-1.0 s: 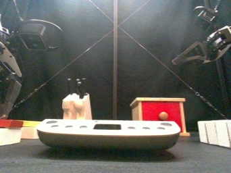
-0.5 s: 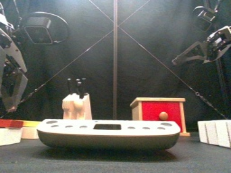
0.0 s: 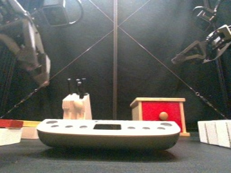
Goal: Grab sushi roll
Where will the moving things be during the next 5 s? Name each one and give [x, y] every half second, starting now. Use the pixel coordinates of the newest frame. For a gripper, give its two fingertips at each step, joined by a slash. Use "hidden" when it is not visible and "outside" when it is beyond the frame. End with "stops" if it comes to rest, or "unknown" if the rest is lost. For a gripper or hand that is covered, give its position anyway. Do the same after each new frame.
left gripper: [43, 85]/[47, 84] [75, 35]/[83, 53] [71, 29]/[80, 44] [68, 27]/[76, 42] [64, 26]/[72, 40] [64, 27]/[71, 40] [61, 22]/[69, 33] [64, 33]/[70, 44] [64, 36]/[69, 48] [63, 40]/[69, 52] [62, 42]/[68, 53]
right gripper: [172, 61]/[174, 62] [167, 52]/[169, 54] [168, 43]/[170, 45] [173, 54]/[175, 55] [178, 65]/[180, 65] [182, 74]/[185, 74] [194, 80]/[197, 80] [207, 82]/[211, 82] [205, 95]/[230, 100] [205, 116]/[230, 118] [210, 126]/[230, 126]

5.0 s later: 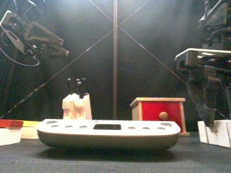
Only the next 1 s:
white toy sushi roll: [220, 133] [217, 133] [213, 121]
right gripper: [210, 126]/[230, 126] [208, 131]/[229, 130] [200, 120]/[224, 119]

